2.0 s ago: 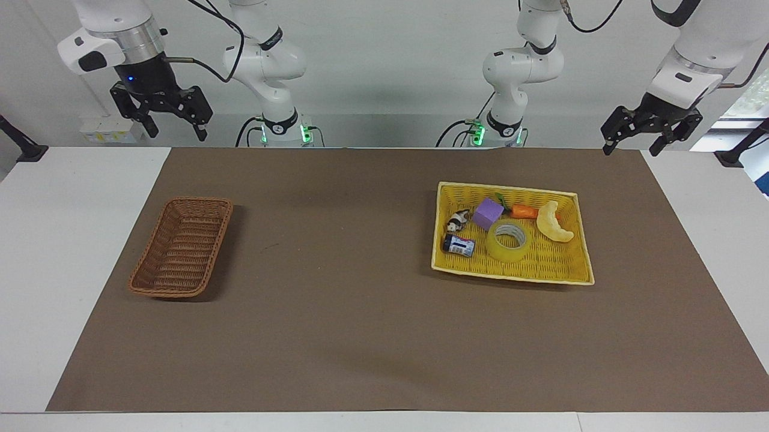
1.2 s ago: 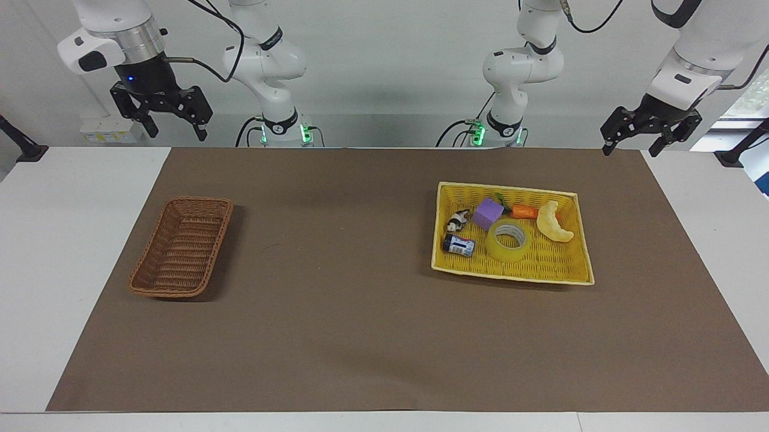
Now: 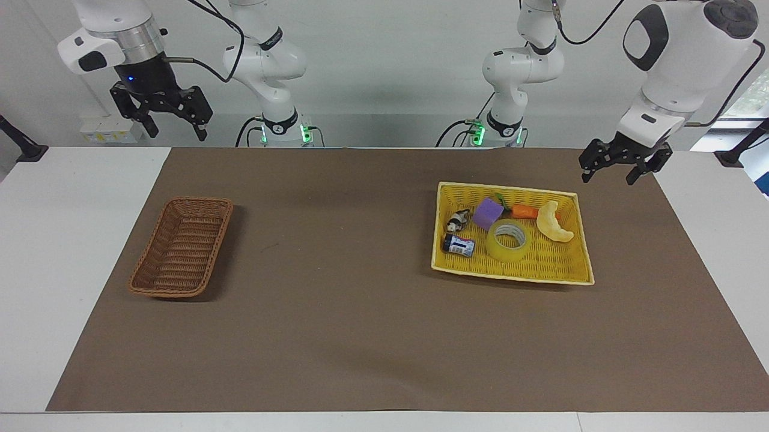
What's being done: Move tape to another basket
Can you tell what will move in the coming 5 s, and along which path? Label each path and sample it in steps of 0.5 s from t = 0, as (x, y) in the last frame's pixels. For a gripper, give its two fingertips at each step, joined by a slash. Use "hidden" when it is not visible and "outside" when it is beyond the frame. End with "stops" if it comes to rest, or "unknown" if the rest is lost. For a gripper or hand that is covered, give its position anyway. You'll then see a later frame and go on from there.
yellow tape roll: (508, 241) (508, 241) (508, 241) (508, 241) (511, 241) (524, 232) (543, 197) (531, 173) (486, 159) (433, 141) (423, 142)
robot's left gripper: (587, 181)/(628, 183) (558, 208)/(597, 209) (535, 233)/(569, 234) (511, 245)/(534, 245) (521, 247)/(528, 246) (538, 236)/(546, 235) (558, 198)/(567, 197) (545, 178)/(554, 178) (494, 168)/(502, 171) (441, 154)/(448, 159) (433, 155)/(440, 160)
robot's right gripper: (156, 134)/(202, 137) (156, 134)/(202, 137) (156, 134)/(202, 137) (156, 134)/(202, 137) (156, 134)/(202, 137) (156, 134)/(202, 137) (156, 134)/(202, 137) (156, 134)/(202, 137) (164, 135)/(210, 136) (217, 150)/(259, 142) (269, 141)/(305, 121)

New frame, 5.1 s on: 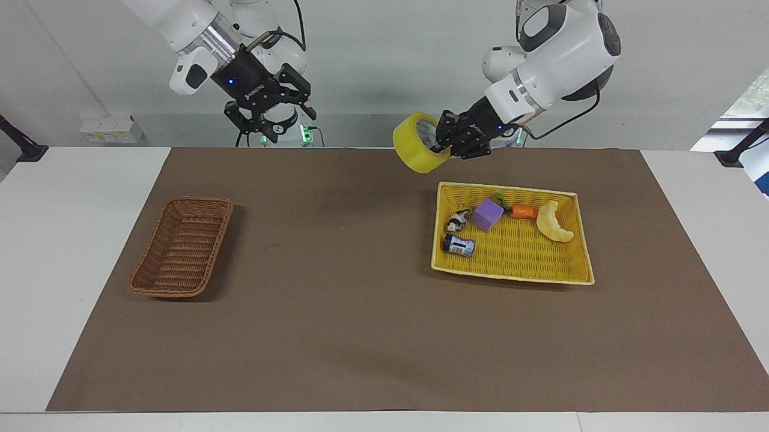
yellow tape roll: (422, 143) (390, 130) (365, 120) (359, 121) (343, 132) (288, 158) (236, 197) (194, 235) (188, 242) (180, 246) (176, 248)
robot's left gripper: (431, 155)/(438, 160) (398, 140)/(405, 144) (374, 132)/(381, 136) (367, 132)/(374, 137) (367, 117)/(391, 134) (441, 161)/(466, 169) (532, 190)/(563, 191) (589, 173)/(628, 172) (592, 167)/(633, 166) stops
robot's right gripper: (278, 139)/(314, 117) (325, 129)/(357, 100) (333, 128)/(363, 97) (342, 121)/(359, 104) (334, 128)/(352, 112) (266, 152)/(281, 142) (218, 200)/(230, 195) (181, 236)/(192, 230) (173, 244)/(186, 235) (156, 252)/(182, 237) (147, 261)/(184, 250)

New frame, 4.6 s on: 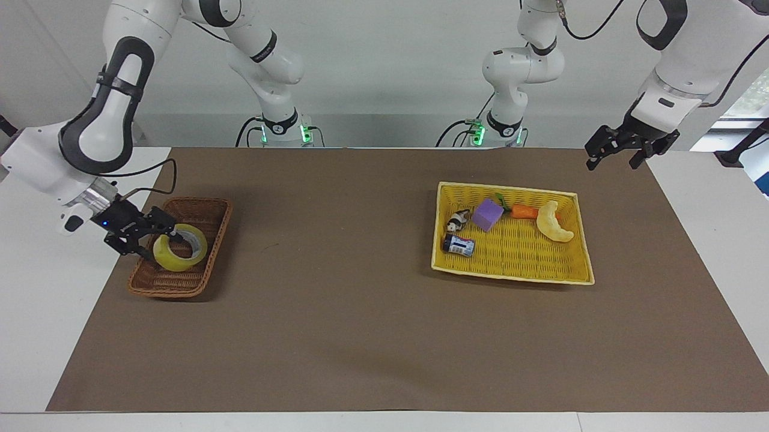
robot's right gripper: (152, 258)/(180, 242) (147, 258)/(186, 250) (185, 228)/(226, 229) (205, 182)/(247, 186) (192, 133)/(236, 137) (189, 128)/(233, 132) (178, 126)/(224, 130) (172, 120)/(217, 124) (164, 121)/(211, 123) stops

